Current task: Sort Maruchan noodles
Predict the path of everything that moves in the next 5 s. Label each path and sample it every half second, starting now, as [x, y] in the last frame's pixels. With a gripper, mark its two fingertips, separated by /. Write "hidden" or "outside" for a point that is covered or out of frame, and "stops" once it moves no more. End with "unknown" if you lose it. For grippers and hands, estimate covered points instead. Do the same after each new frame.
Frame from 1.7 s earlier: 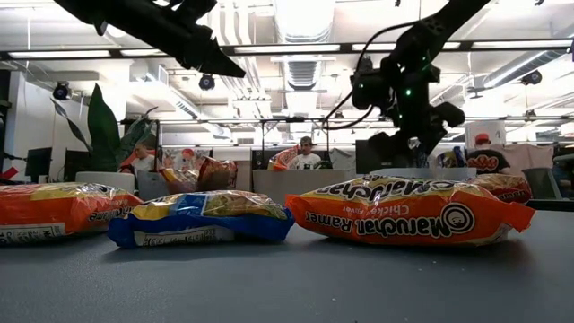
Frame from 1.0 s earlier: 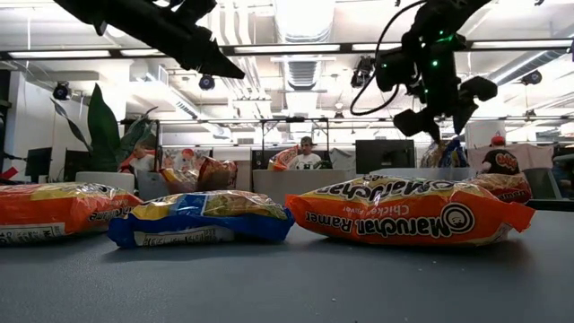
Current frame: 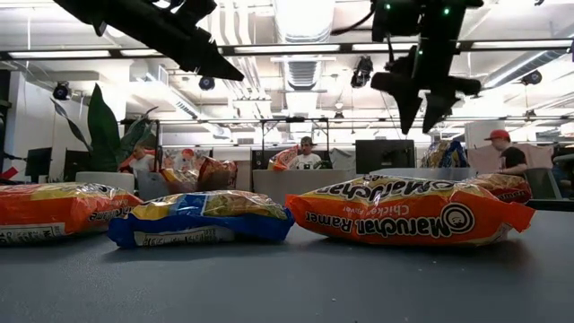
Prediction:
robot's left gripper: [240, 78]/[241, 78] [240, 79]/[241, 79] [240, 79]/[241, 79] [240, 79]/[241, 79] [241, 78]/[242, 78] [265, 95]/[265, 94] [286, 114]/[287, 111] [293, 141]/[302, 130] [307, 161]/[324, 141] [306, 178]/[324, 156] [315, 189]/[333, 165]
robot's right gripper: [407, 135]/[425, 134] [470, 159]/[471, 159] [450, 188]/[450, 188] [354, 111]/[354, 111] [358, 151]/[358, 151] [381, 173]/[381, 173] [393, 194]/[393, 194] [406, 206]/[406, 206] [407, 206]/[407, 206] [406, 205]/[406, 205] [409, 222]/[409, 222]

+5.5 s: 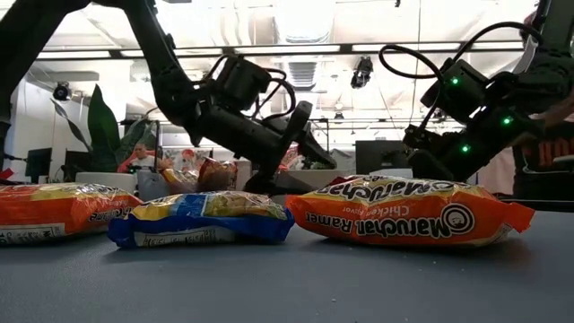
red ramen packet: [362, 194] [362, 194] [362, 194] [364, 191] [362, 184] [342, 166] [310, 146] [229, 119] [186, 130] [173, 152] [167, 156]
robot's left gripper: [317, 189]/[334, 164] [353, 195]/[368, 168] [354, 194]/[363, 178] [356, 190]/[361, 181] [353, 181]/[358, 173] [339, 158]/[343, 152] [297, 126]/[301, 122] [211, 80]/[216, 82] [183, 119]/[187, 122] [170, 131]/[173, 136] [165, 138]/[168, 142]
robot's right gripper: [409, 229]/[409, 229] [407, 227]/[407, 227] [402, 223]/[403, 223] [398, 206]/[401, 207] [391, 169]/[398, 175] [386, 124]/[392, 133] [386, 121]/[392, 131] [386, 123]/[392, 132] [386, 124]/[392, 133] [386, 132]/[392, 140] [386, 135]/[393, 143]

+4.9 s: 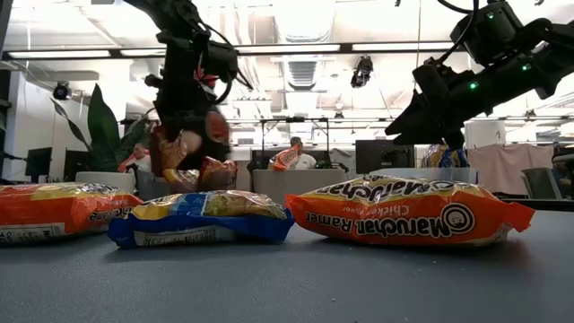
red ramen packet: [167, 155] [166, 158] [164, 161] [163, 163] [161, 169] [160, 173] stops
blue ramen packet: [202, 219] [202, 219] [202, 219] [202, 219] [202, 219] [202, 219] [202, 219] [202, 219] [201, 218] [201, 216] [214, 213]
robot's left gripper: [168, 136]/[170, 140] [166, 143]/[168, 146] [177, 145]/[179, 148] [168, 147]/[171, 150] [161, 147]/[166, 152] [163, 131]/[170, 139] [215, 130]/[209, 127] [208, 147]/[204, 145] [198, 174]/[198, 173] [217, 194]/[217, 194] [209, 145]/[209, 145]
robot's right gripper: [386, 135]/[393, 143] [386, 135]/[393, 143] [386, 135]/[393, 143] [386, 135]/[393, 143] [386, 135]/[393, 143] [386, 134]/[393, 143] [375, 112]/[380, 125] [368, 77]/[371, 87] [379, 29]/[379, 36] [378, 33]/[378, 40] [361, 97]/[363, 103]

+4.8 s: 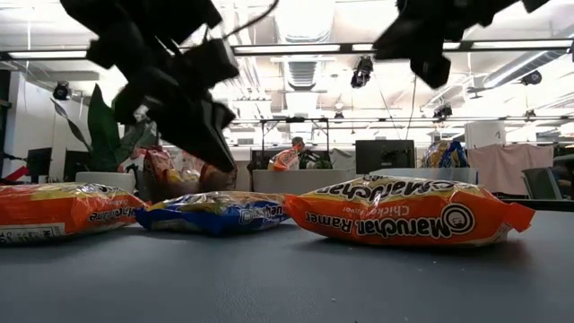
blue ramen packet: [214, 213] [214, 213] [214, 213] [212, 208] [214, 205] [213, 198] [215, 196] [245, 166] [306, 125] [393, 133] [408, 153]
robot's left gripper: [232, 168]/[232, 168] [170, 179]/[170, 179] [175, 197]/[175, 197] [156, 221]/[156, 221] [153, 225]/[153, 225] [155, 224]/[155, 224] [162, 210]/[162, 210] [168, 134]/[168, 134] [203, 64]/[203, 64] [209, 60]/[209, 60] [214, 47]/[214, 47]
robot's right gripper: [372, 52]/[373, 58] [328, 129]/[331, 134] [284, 145]/[299, 172] [266, 164]/[289, 203] [242, 170]/[264, 218] [233, 166]/[249, 210] [239, 176]/[246, 196] [251, 150]/[255, 166] [311, 97]/[316, 109] [399, 123]/[407, 124] [405, 149]/[414, 148]

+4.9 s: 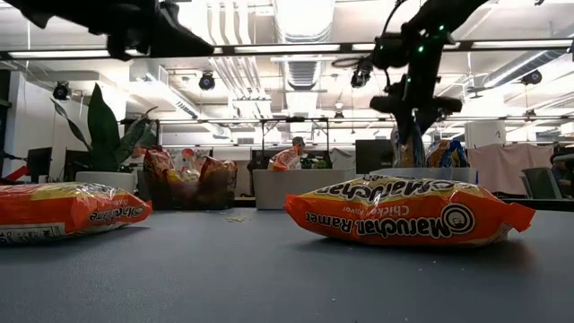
blue ramen packet: [407, 151] [410, 162] [413, 163] stops
orange chicken ramen packet: [408, 212] [408, 212] [408, 212] [408, 212] [408, 212] [408, 212] [408, 210] [384, 198] [367, 204] stops
robot's left gripper: [213, 52]/[213, 52] [212, 53]/[212, 53] [212, 54]/[212, 54] [212, 54]/[212, 54] [214, 50]/[214, 50] [220, 45]/[220, 45] [224, 50]/[224, 50] [224, 47]/[224, 47] [228, 51]/[228, 51] [262, 67]/[262, 67] [301, 127]/[301, 127]
robot's right gripper: [404, 144]/[413, 143] [405, 153]/[418, 151] [416, 142]/[430, 138] [395, 109]/[409, 109] [362, 86]/[371, 94] [411, 126]/[410, 129] [388, 172]/[388, 172] [369, 198]/[369, 198] [354, 142]/[354, 142] [422, 161]/[422, 161] [430, 157]/[442, 171]

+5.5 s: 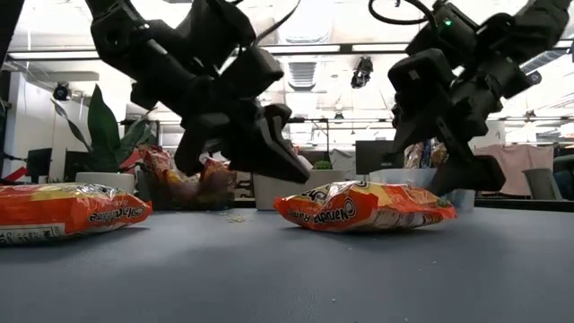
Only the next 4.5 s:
orange chicken ramen packet: [364, 206] [364, 209] [361, 207] [356, 204] [351, 202] [342, 188] [328, 149] [326, 128] [333, 146] [329, 167]
robot's left gripper: [305, 175]/[305, 175] [301, 206]/[301, 206] [289, 219]/[289, 219] [287, 221]/[287, 221] [287, 221]/[287, 221] [266, 190]/[266, 190] [246, 101]/[246, 101] [225, 67]/[225, 67] stops
robot's right gripper: [398, 153]/[426, 196] [397, 159]/[425, 204] [362, 165]/[385, 216] [351, 171]/[366, 213] [355, 183]/[359, 198] [348, 170]/[352, 184] [327, 120]/[329, 133] [331, 106]/[336, 112] [329, 131]/[335, 134] [328, 155]/[333, 156]

